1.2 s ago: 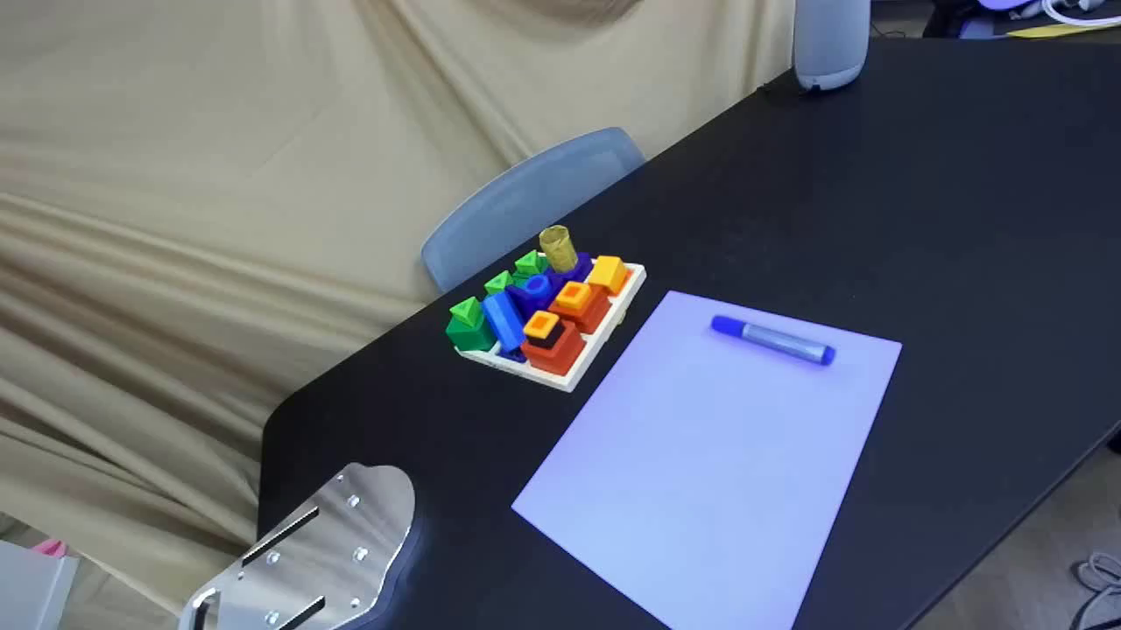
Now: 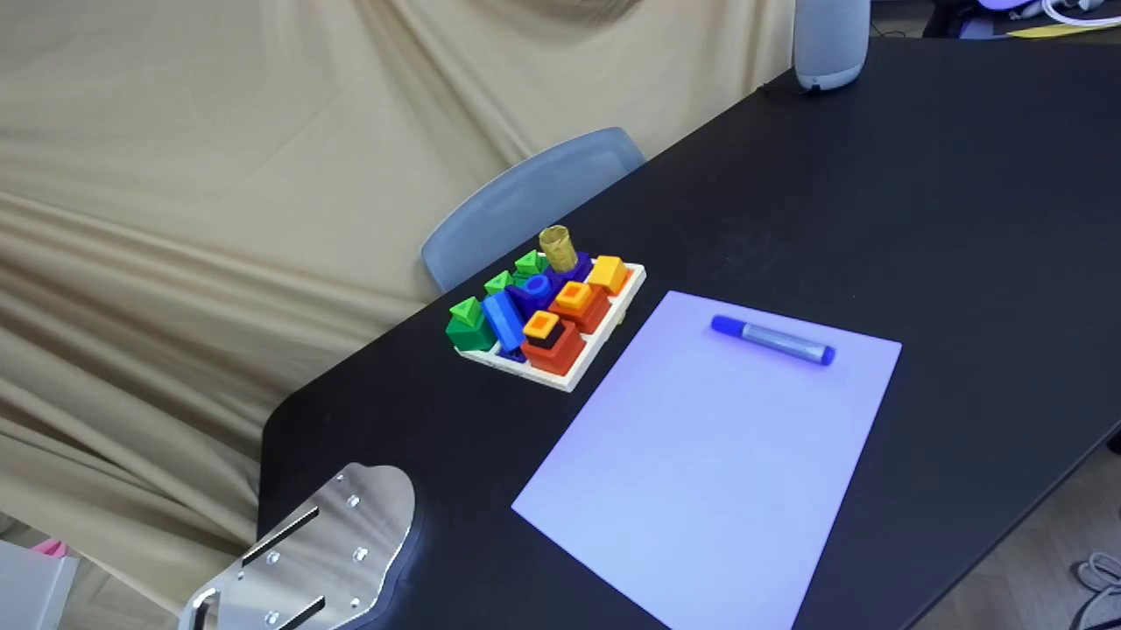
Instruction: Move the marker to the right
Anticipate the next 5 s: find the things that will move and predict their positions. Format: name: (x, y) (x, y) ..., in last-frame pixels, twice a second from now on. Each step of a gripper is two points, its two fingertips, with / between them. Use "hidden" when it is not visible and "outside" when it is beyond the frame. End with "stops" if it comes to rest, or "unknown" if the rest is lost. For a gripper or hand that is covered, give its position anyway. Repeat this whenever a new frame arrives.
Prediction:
black robot gripper: outside outside (802, 12)/(837, 0) (795, 42)/(832, 1) (764, 158)/(805, 93) (746, 273)/(783, 204) (745, 320)/(778, 251) (743, 337)/(778, 270) (750, 335)/(783, 269) (737, 356)/(769, 293) (729, 358)/(747, 325)

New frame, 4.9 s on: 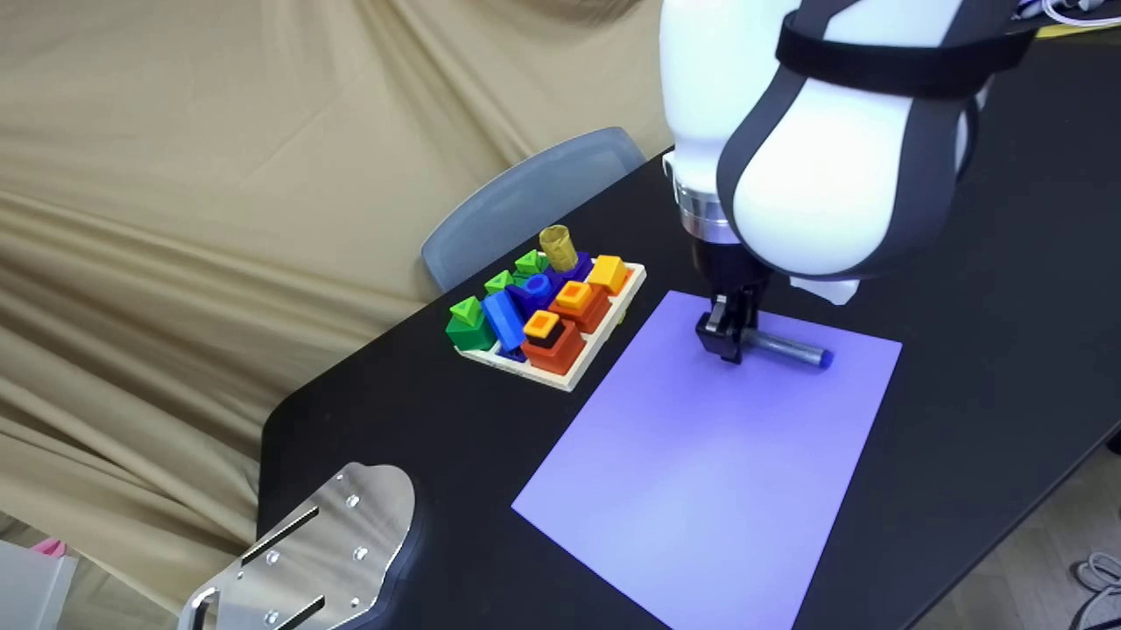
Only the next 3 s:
blue and gray marker: (769, 343) (760, 337) (762, 278) (831, 230) (866, 236) (867, 259) (872, 252)
black robot gripper: (730, 360)/(750, 324) (723, 341)/(732, 325) (723, 278)/(732, 264) (794, 230)/(803, 216) (825, 235)/(837, 220) (814, 249)/(849, 223) (778, 231)/(834, 185)

